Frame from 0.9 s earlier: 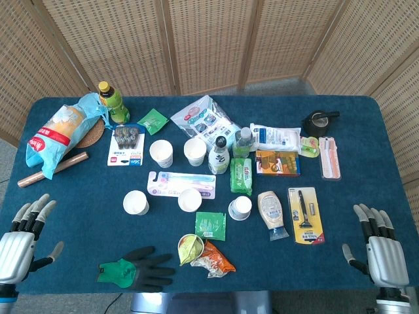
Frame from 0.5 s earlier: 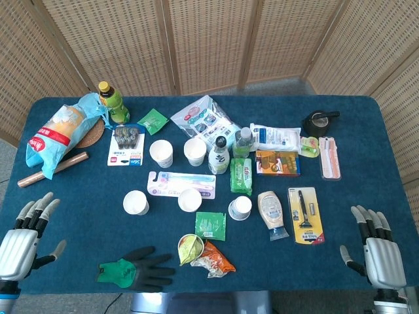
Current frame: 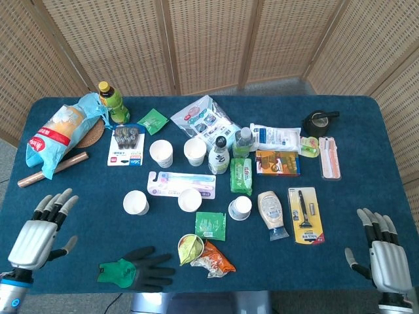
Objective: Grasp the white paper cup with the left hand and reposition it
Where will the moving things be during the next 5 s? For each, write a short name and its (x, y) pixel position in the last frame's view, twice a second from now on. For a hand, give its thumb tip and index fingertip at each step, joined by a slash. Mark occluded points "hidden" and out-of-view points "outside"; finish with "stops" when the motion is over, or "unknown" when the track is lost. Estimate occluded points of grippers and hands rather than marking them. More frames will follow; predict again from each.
white paper cup: (136, 203) (136, 203) (136, 203) (137, 203) (134, 201) (134, 203) (144, 207) (149, 210) stops
left robot hand: (75, 237)/(77, 197) (104, 226)/(110, 189) (126, 219)/(135, 183) (133, 214)/(140, 186) (129, 212)/(140, 185) (128, 212)/(144, 189) (135, 216)/(156, 193) (140, 218)/(162, 191) (132, 220)/(150, 190) (129, 222)/(145, 191) (135, 219)/(148, 193)
right robot hand: (348, 249)/(359, 210) (350, 250)/(363, 211) (353, 250)/(365, 211) (354, 252)/(366, 212) (355, 252)/(368, 213) (357, 253)/(370, 215) (359, 255)/(374, 216) (358, 255)/(372, 216) (353, 253)/(366, 214) stops

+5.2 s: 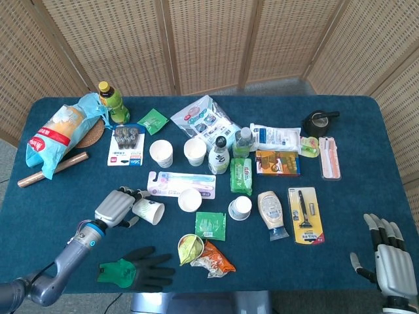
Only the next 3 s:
white paper cup: (149, 210) (143, 206) (128, 196) (138, 203) (145, 208) (147, 212) (147, 212)
left robot hand: (137, 218)/(149, 194) (134, 213)/(143, 192) (119, 202)/(130, 184) (129, 207)/(145, 194) (137, 212)/(158, 195) (132, 211)/(156, 185) (120, 205)/(141, 175)

